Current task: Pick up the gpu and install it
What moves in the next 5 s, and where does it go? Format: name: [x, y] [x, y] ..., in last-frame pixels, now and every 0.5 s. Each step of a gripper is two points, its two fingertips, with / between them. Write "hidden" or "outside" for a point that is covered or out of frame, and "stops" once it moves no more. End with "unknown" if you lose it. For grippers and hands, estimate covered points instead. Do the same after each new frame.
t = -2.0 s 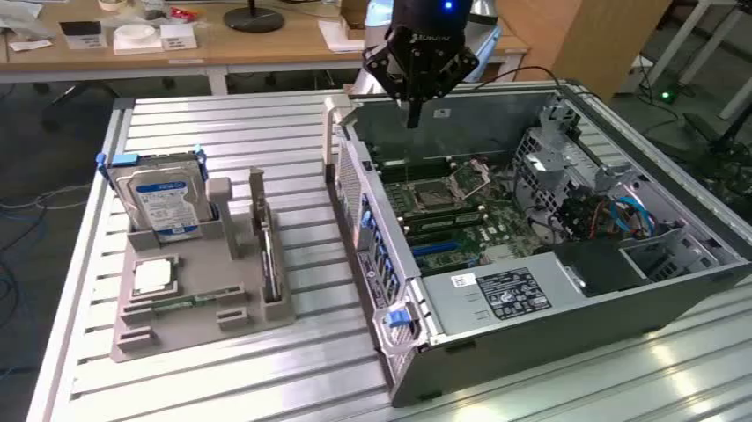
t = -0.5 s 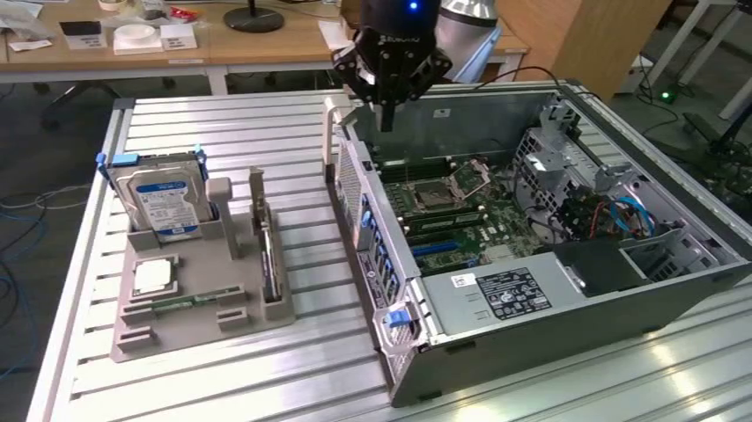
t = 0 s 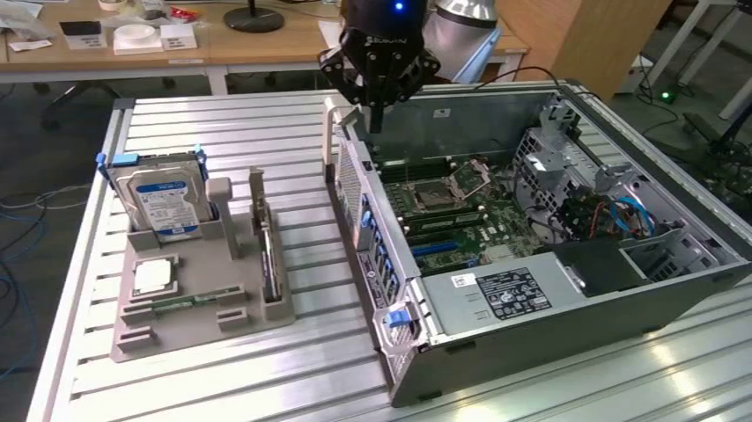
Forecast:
gripper: [371, 131]/[370, 131] [356, 133]/[356, 133] [335, 137]/[334, 137] [319, 139]/[318, 139] [304, 142]/[303, 142] [288, 145]/[287, 145] [273, 147]/[273, 147] [260, 150]/[259, 150] [248, 152]/[247, 152] stops

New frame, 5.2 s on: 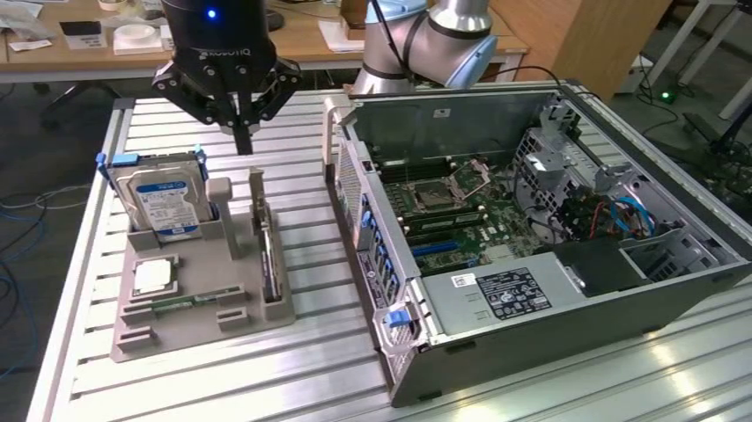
gripper: [245, 152]/[245, 152] [245, 152]/[245, 152] [253, 152]/[237, 153] [263, 150]/[227, 153] [272, 148]/[215, 152] [272, 153]/[214, 159] [272, 159]/[215, 166] [273, 165]/[217, 173] [274, 171]/[218, 179] [274, 175]/[219, 184] [275, 180]/[220, 190]

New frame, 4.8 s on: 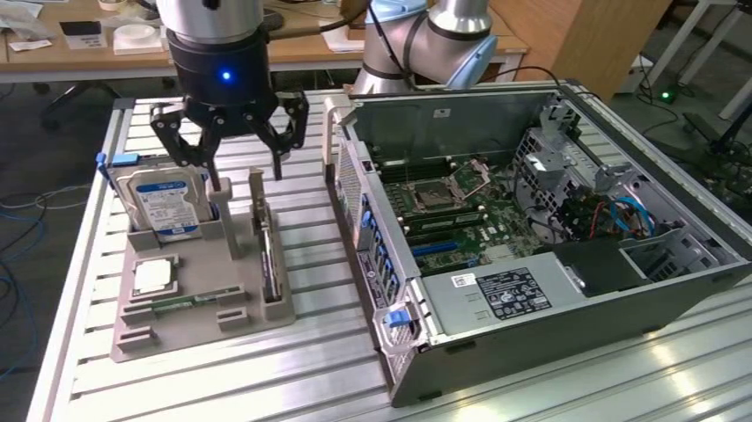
gripper: [274, 178]/[220, 187] [275, 184]/[221, 194] [276, 193]/[222, 203] [277, 199]/[224, 210] [277, 203]/[225, 214] [277, 207]/[225, 216] [278, 212]/[227, 220] [280, 217]/[229, 225] [284, 221]/[234, 229] [284, 226]/[235, 234] [285, 230]/[237, 238]

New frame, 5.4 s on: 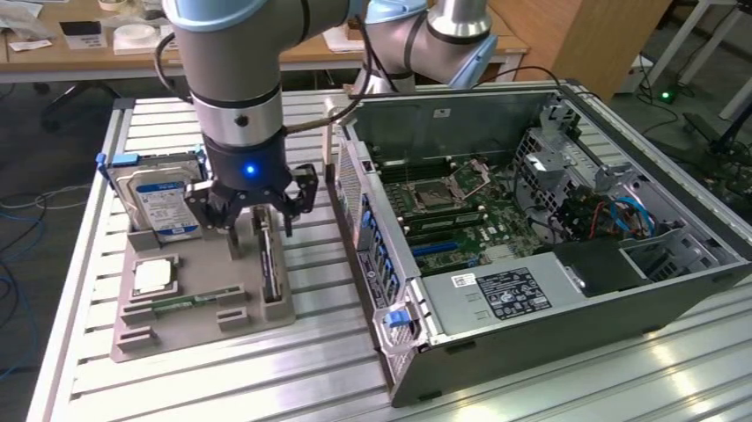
gripper: [285, 234]/[238, 242] [286, 238]/[238, 246] [286, 242]/[240, 250] [287, 247]/[241, 255] [287, 251]/[242, 259] [287, 255]/[242, 263] [287, 256]/[243, 264] [287, 256]/[243, 264] [281, 258]/[250, 264] stops

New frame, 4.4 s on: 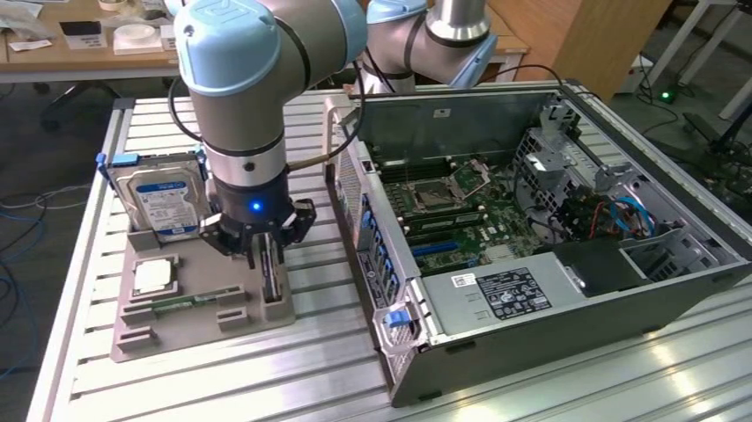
graphics card: [267, 247] [267, 247] [267, 247] [267, 247] [267, 247] [267, 246] [265, 242] [264, 237] [263, 231] [261, 219] [259, 207]
gripper: [279, 259]/[252, 264] [276, 260]/[256, 264] [276, 260]/[257, 264] [274, 261]/[260, 263] [275, 261]/[261, 263] [275, 261]/[261, 263] [273, 255]/[259, 258] [272, 247]/[258, 249] [271, 237]/[256, 240] [269, 226]/[254, 228] [267, 214]/[252, 217]

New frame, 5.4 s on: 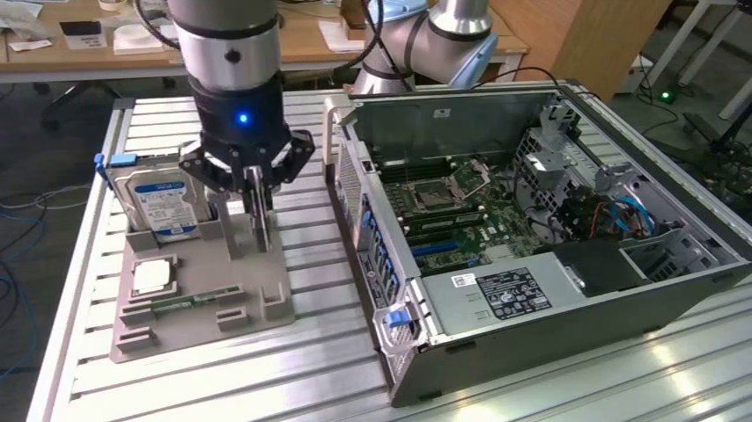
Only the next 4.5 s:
graphics card: [257, 197] [255, 185] [253, 173] [250, 161] [248, 147] [245, 131] [242, 117] [245, 114] [257, 113] [281, 112]
gripper: [266, 205]/[249, 207] [264, 191]/[247, 194] [261, 177]/[244, 179] [259, 164]/[241, 166] [258, 163]/[240, 165] [256, 147]/[236, 149] [254, 133]/[234, 135] [254, 133]/[234, 135] [270, 132]/[250, 133] [291, 130]/[272, 131]

